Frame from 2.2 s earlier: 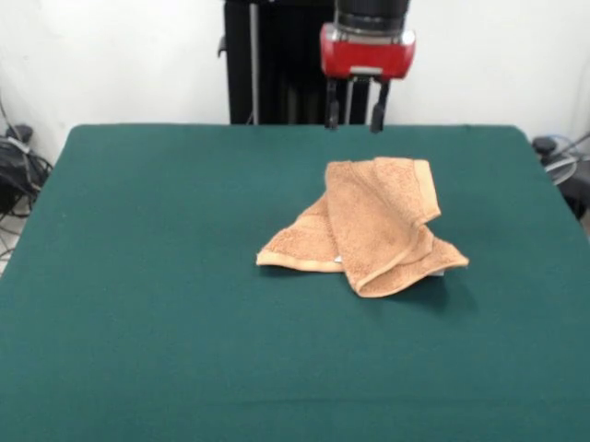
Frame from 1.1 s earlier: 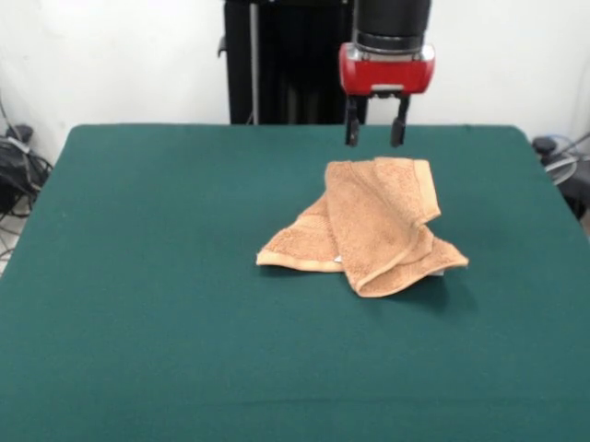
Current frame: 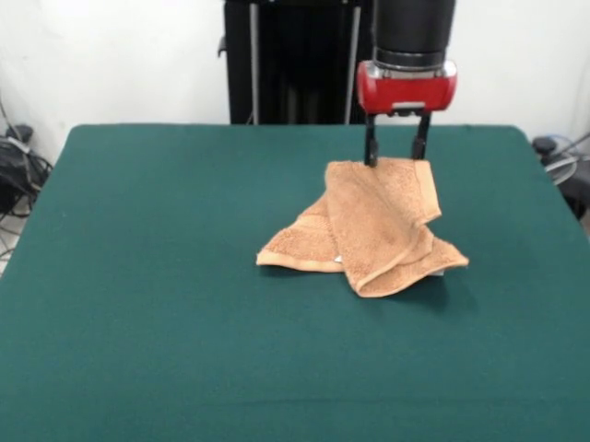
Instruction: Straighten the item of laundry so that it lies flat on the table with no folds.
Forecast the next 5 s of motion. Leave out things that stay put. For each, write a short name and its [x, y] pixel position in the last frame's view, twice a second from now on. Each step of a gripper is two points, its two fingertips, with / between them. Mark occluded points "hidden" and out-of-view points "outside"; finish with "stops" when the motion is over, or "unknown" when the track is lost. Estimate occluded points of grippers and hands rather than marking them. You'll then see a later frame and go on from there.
gripper: [414, 161]/[381, 163] [427, 172]/[394, 175] [425, 212]/[389, 215] [425, 260]/[386, 263] [430, 260]/[391, 263] [440, 227]/[402, 230] [436, 239]/[398, 242] [414, 261]/[394, 263] [404, 267]/[404, 267] [412, 267]/[412, 267] [438, 263]/[402, 267]

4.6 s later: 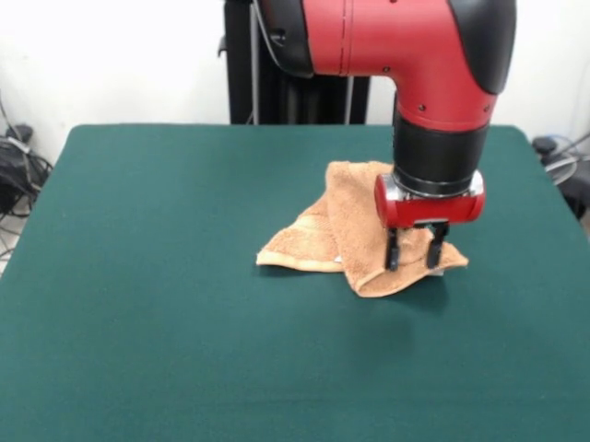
orange towel: [367, 234] [366, 234] [366, 234] [366, 234] [367, 234] [366, 235] [365, 235] [366, 234] [376, 223] [405, 203] [458, 183]
gripper: [416, 267]/[412, 267] [441, 262]/[405, 266] [450, 244]/[413, 248] [444, 219]/[408, 223] [431, 206]/[396, 210] [419, 217]/[385, 221] [404, 231]/[391, 233] [398, 236]/[398, 236] [419, 211]/[419, 211] [465, 150]/[465, 150] [521, 108]/[521, 108]

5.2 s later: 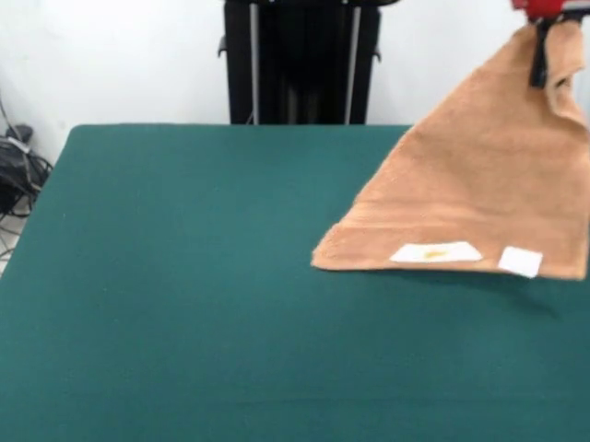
orange towel: [483, 175] [506, 140] [507, 111] [493, 149] [466, 214] [452, 233] [433, 242] [423, 239] [370, 231] [301, 223] [283, 229]
gripper: [539, 94]/[539, 94] [588, 38]/[588, 38] outside [559, 12]/[559, 12] [504, 116]/[504, 116] [452, 165]/[452, 165] [395, 201]/[395, 201] [389, 208]/[389, 208] [342, 184]/[342, 184] [251, 175]/[251, 175] [230, 162]/[230, 162]

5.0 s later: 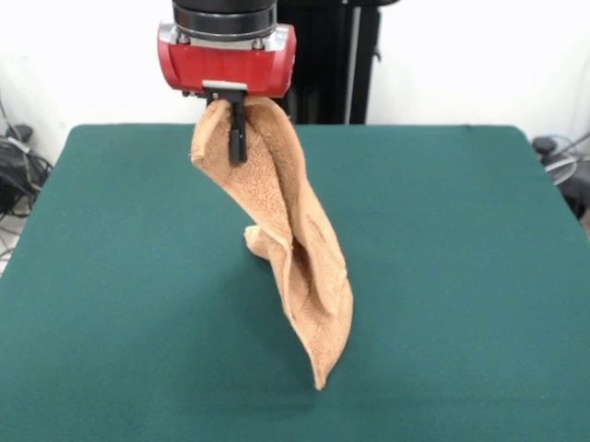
orange towel: [283, 229] [278, 231] [229, 214] [173, 178] [152, 144] [173, 133] [220, 150] [271, 187] [288, 224] [312, 211] [372, 180]
gripper: [233, 162]/[233, 162] [222, 160]/[222, 160] [166, 126]/[166, 126] [123, 95]/[123, 95] [105, 25]/[105, 25] [130, 12]/[130, 12] [217, 61]/[217, 61] [284, 129]/[284, 129] [316, 150]/[316, 150] [362, 123]/[362, 123] [411, 96]/[411, 96]

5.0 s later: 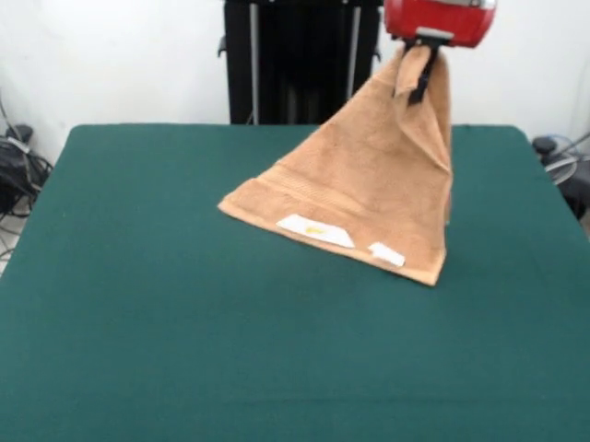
orange towel: [372, 180] [379, 189] [390, 192] stops
gripper: [409, 98]/[409, 98] [432, 90]/[399, 85] [446, 88]/[409, 83] [456, 79]/[418, 74] [459, 36]/[418, 30] [413, 23]/[370, 16] [376, 91]/[336, 84] [387, 114]/[349, 108] [387, 114]/[349, 107] [383, 117]/[345, 110] [378, 146]/[340, 139]

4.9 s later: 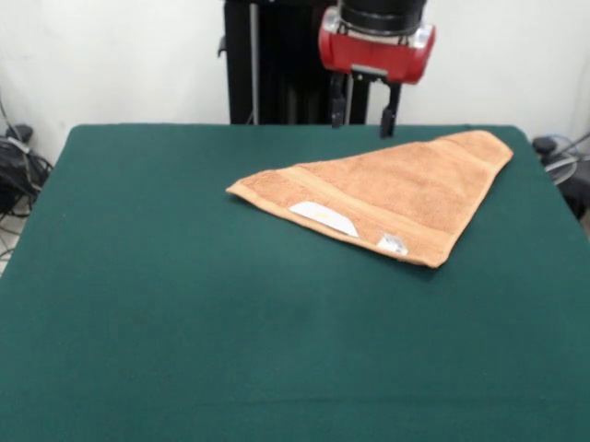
gripper: [380, 133]/[343, 126] [370, 174]/[333, 167] [398, 177]/[359, 172] [427, 167]/[385, 164] [449, 187]/[405, 183] [421, 224]/[380, 220] [375, 249]/[338, 245] [396, 248]/[358, 245] [425, 224]/[388, 222] stops

